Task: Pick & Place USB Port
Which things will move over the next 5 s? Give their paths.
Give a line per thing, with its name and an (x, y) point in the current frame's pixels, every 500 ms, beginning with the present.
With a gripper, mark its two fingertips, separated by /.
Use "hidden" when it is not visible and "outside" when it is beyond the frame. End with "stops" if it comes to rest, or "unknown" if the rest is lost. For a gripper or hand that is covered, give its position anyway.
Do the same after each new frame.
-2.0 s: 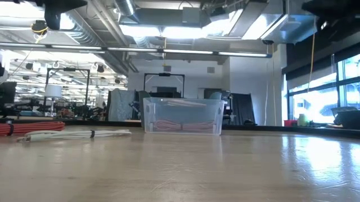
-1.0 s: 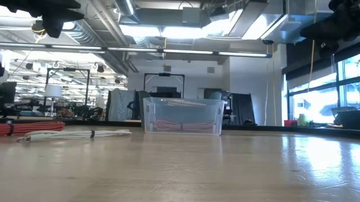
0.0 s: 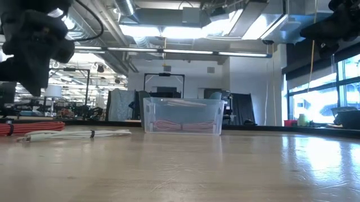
red cable bundle: (20, 128) (20, 128) (20, 128) (25, 118) (38, 93) (129, 25) (160, 56) (174, 80) (185, 95) (186, 108) (183, 120)
robot's left gripper: (37, 95)/(43, 87) (17, 113)/(25, 109) (18, 124)/(25, 122) (19, 136)/(23, 135) (49, 96)/(50, 95) (134, 22)/(135, 21) (165, 53)/(165, 52) (176, 87)/(176, 87) (190, 94)/(190, 94) (189, 114)/(189, 114) (186, 125)/(185, 125)

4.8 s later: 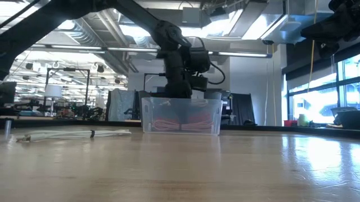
white cable bundle: (75, 135) (75, 135) (75, 135) (75, 135) (75, 135) (75, 135) (76, 135) (89, 117) (128, 49) (157, 49) (159, 90)
robot's left gripper: (186, 126)/(185, 126) (183, 114)/(183, 114) (168, 43)/(169, 35) (119, 55)/(121, 46) (77, 114)/(86, 109) (79, 132)/(89, 125) (86, 141)/(91, 137) (99, 123)/(99, 123) (145, 27)/(145, 27) (167, 45)/(167, 45) (159, 89)/(159, 89)

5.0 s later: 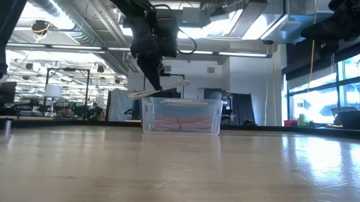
white cable bundle: (159, 90) (174, 81) (173, 108) (175, 110) (175, 111) (175, 117) (175, 124) stops
clear plastic bin: (182, 116) (182, 116) (174, 116) stops
robot's left gripper: (159, 89)/(159, 89) (176, 79)/(176, 79) (173, 105)/(173, 105) (176, 109)/(176, 109) (176, 110)/(176, 110) (175, 123)/(175, 123) (177, 125)/(177, 125) (194, 90)/(194, 86) outside outside outside

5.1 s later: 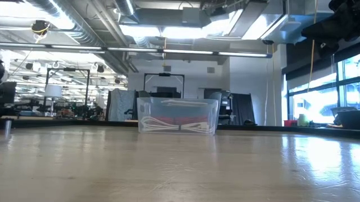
robot's left gripper: outside (108, 2)/outside (96, 30)/(90, 25) (91, 43)/(84, 41) (90, 41)/(83, 37) stops
robot's right gripper: (302, 32)/(301, 34) (302, 32)/(301, 34) (302, 32)/(301, 34) (302, 32)/(301, 34) (302, 32)/(301, 34) (302, 32)/(301, 34) (313, 42)/(311, 43) (305, 46)/(303, 47) (305, 42)/(303, 44) (283, 34)/(282, 36) (291, 43)/(289, 44)

